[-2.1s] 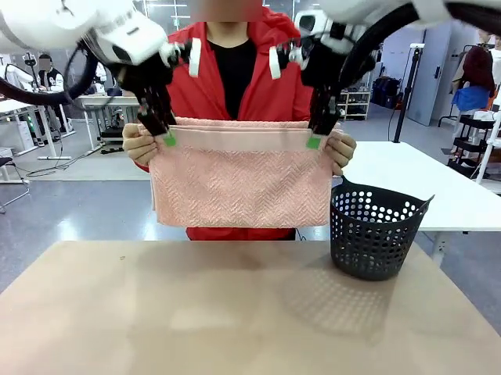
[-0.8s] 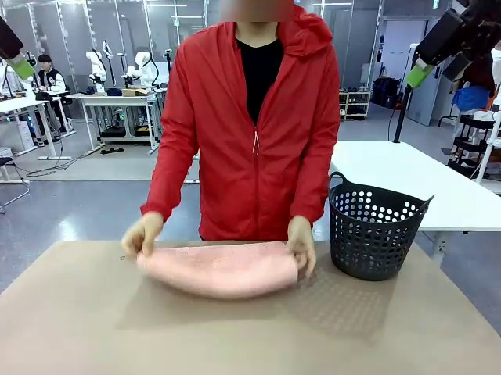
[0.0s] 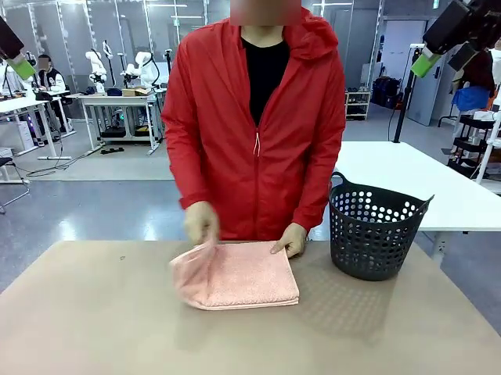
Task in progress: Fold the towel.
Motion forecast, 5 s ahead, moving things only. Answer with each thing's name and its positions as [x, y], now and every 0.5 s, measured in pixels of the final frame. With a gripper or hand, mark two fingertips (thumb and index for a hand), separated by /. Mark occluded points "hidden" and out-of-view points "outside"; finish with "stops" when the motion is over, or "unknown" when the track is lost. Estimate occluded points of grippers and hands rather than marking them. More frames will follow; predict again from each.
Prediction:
pink towel: [235, 276] [259, 273] [259, 273] [254, 278] [242, 312] stops
black perforated basket: [374, 229] [374, 229] [374, 229] [374, 229] [374, 229] [374, 229] [374, 229] [371, 226] [373, 208] [399, 153] [390, 150]
hand on the left: [211, 241]/[199, 243] [279, 248]/[276, 256] [261, 220]/[262, 233] [185, 218]/[180, 223] [169, 234]/[164, 241] [175, 239]/[168, 247] [181, 243]/[174, 252] [201, 243]/[195, 253] [238, 240]/[230, 249] [299, 225]/[283, 230] [332, 209]/[319, 213]
hand on the right: [272, 252]/[284, 255] [279, 248]/[285, 255] [268, 234]/[287, 251] [267, 255]/[280, 261] [266, 285]/[277, 291] [274, 263]/[278, 268] [286, 242]/[284, 247] [315, 211]/[317, 219] [341, 170]/[348, 182] [369, 140]/[367, 152] [365, 134]/[366, 151]
robot's left gripper: [26, 75]/outside [26, 75]/outside [26, 75]/outside [26, 75]/outside [26, 75]/outside [26, 75]/outside [26, 75]/outside [27, 80]/outside [66, 154]/[39, 152] [110, 211]/[88, 218] [162, 261]/[144, 274]

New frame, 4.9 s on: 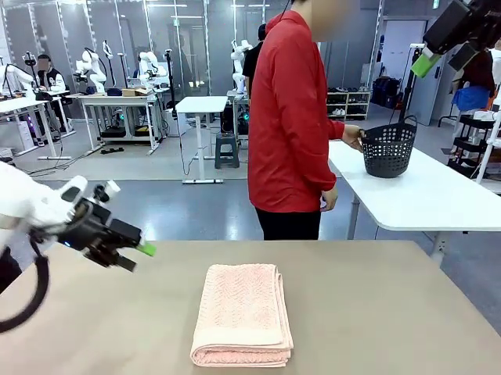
pink towel: [242, 316] [242, 316] [242, 316] [242, 316] [243, 315] [234, 312] [177, 303] [117, 295] [56, 293] [51, 297] [51, 299]
hand on the left: [333, 206]/[321, 210] [327, 221]/[312, 226] [326, 225]/[317, 232] [326, 229]/[322, 238] [325, 214]/[322, 223] [324, 199]/[322, 209] [325, 208]/[321, 216] [325, 215]/[320, 223] [328, 217]/[323, 224] [335, 216]/[331, 223] [332, 216]/[328, 223]
hand on the right: [364, 135]/[366, 152] [369, 131]/[368, 149] [357, 147]/[354, 160] [345, 163]/[340, 171] outside outside outside outside outside outside outside
robot's left gripper: [151, 252]/[133, 264] [185, 283]/[168, 299] [205, 287]/[191, 307] [216, 294]/[205, 314] [218, 299]/[212, 313] [217, 298]/[215, 301] [183, 276]/[182, 278] [88, 277]/[87, 279] [29, 272]/[28, 273] [30, 271]/[22, 285] [28, 260]/[11, 271]

